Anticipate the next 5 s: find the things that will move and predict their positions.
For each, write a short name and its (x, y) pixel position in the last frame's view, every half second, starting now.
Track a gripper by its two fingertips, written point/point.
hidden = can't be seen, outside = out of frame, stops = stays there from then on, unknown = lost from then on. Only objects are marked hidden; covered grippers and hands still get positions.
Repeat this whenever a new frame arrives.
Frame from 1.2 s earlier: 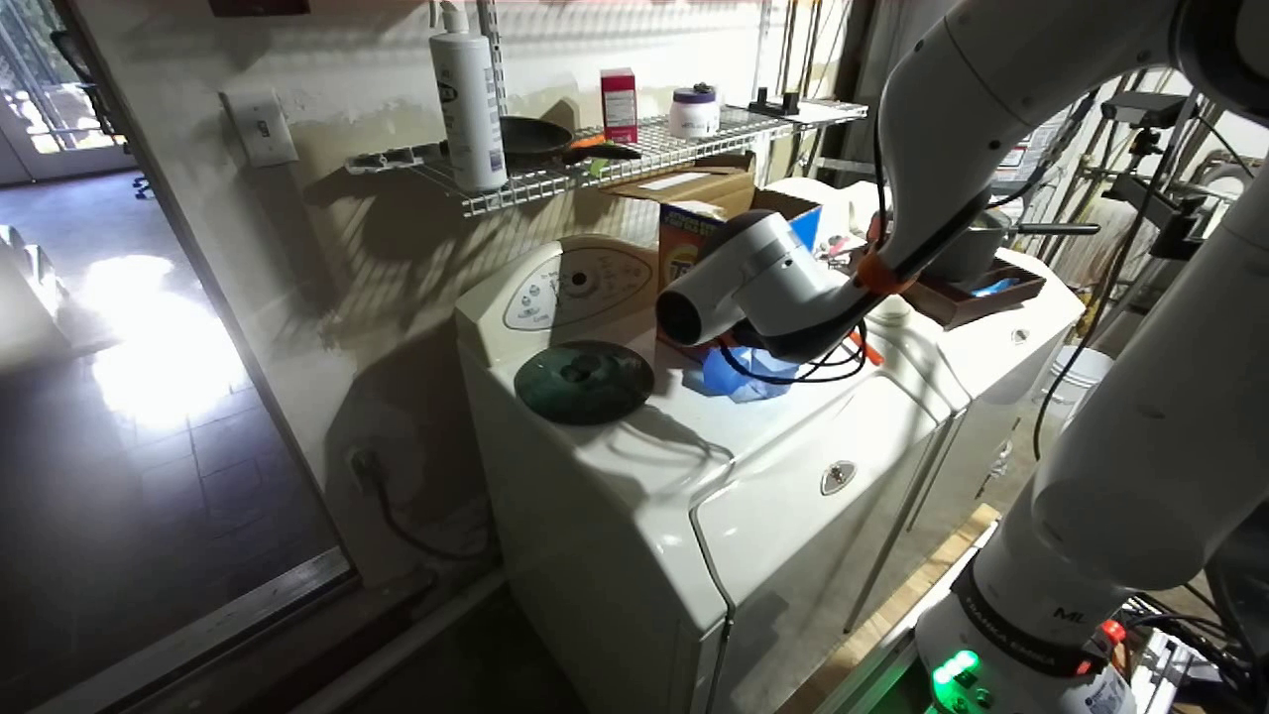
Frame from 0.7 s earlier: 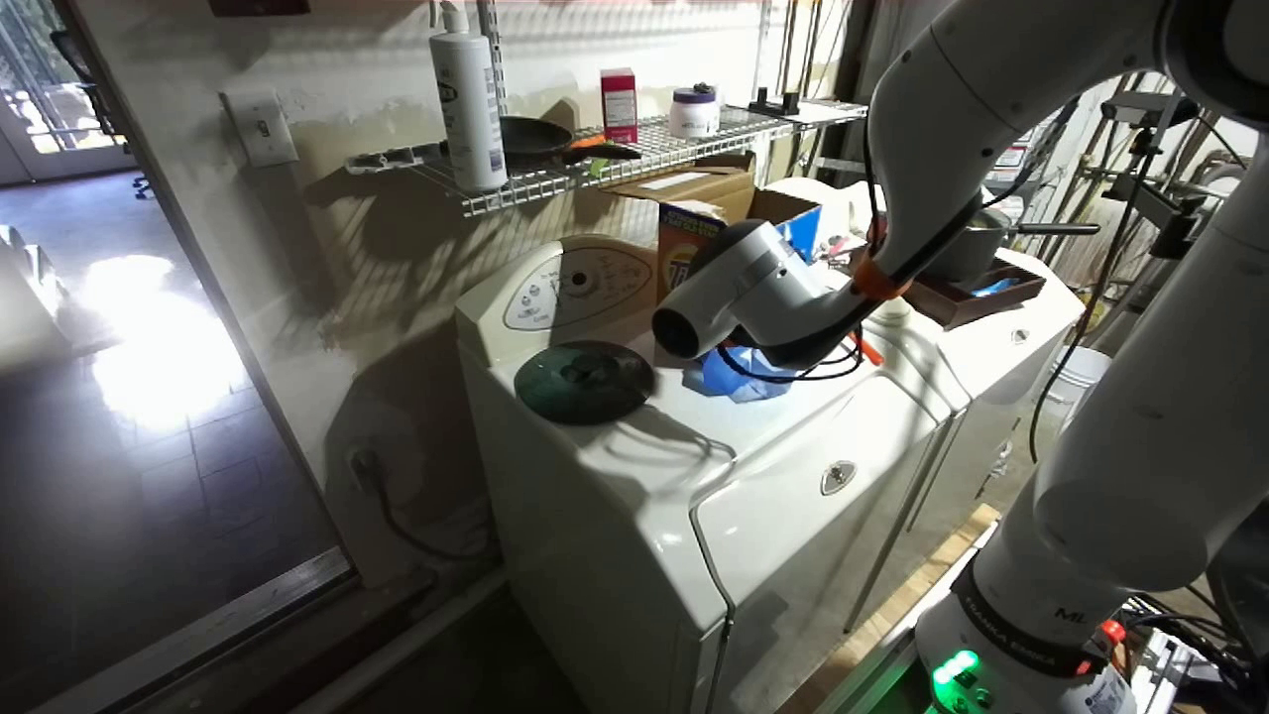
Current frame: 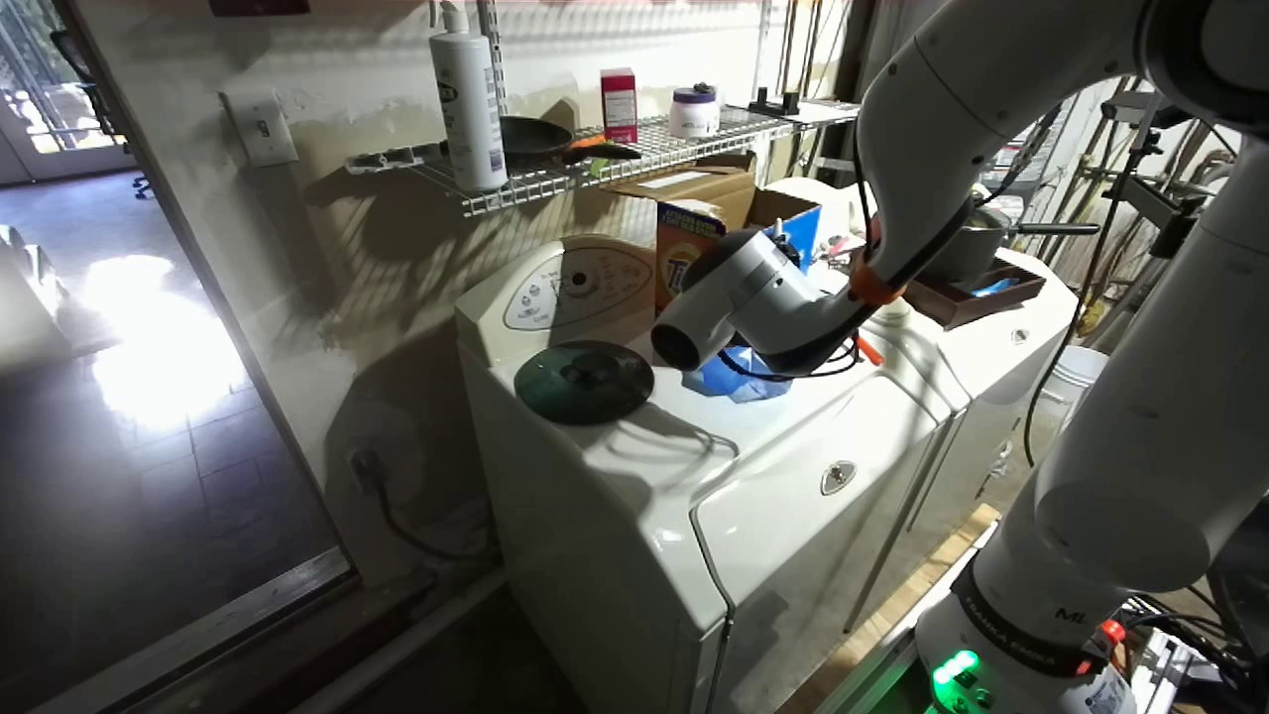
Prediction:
small red and white utensil: (835, 262) (835, 261) hidden (803, 327) (808, 327) (808, 335) (803, 348) (803, 357) stops
gripper: (776, 239)/(766, 238) (790, 243)/(780, 242) (813, 255)/(803, 254) (823, 278)/(814, 277) (833, 285)/(823, 284) (830, 295)/(820, 295) (815, 313)/(805, 313) (809, 324)/(799, 325) (812, 334)/(802, 335) (825, 331)/(794, 335) (844, 319)/(798, 325)

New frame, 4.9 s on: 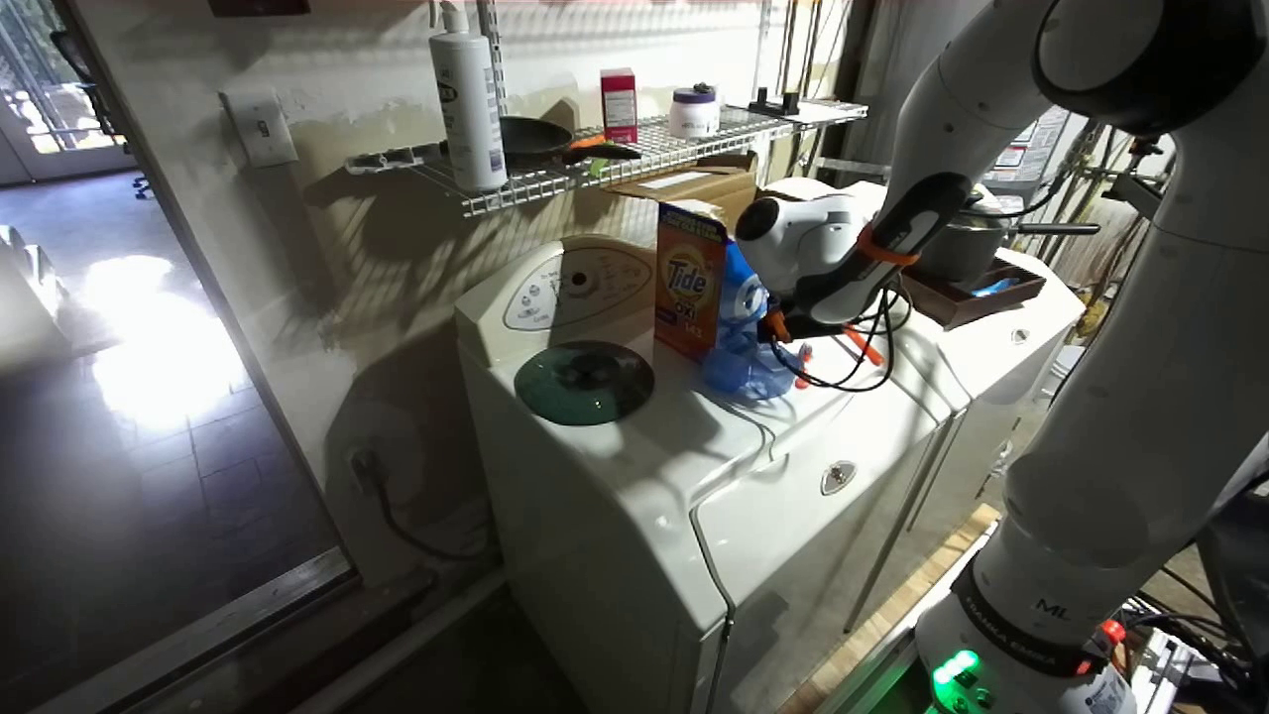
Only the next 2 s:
gripper: (841, 322)/(795, 328) (863, 285)/(814, 291) (871, 270)/(820, 268) (898, 257)/(846, 254) (902, 250)/(849, 246)

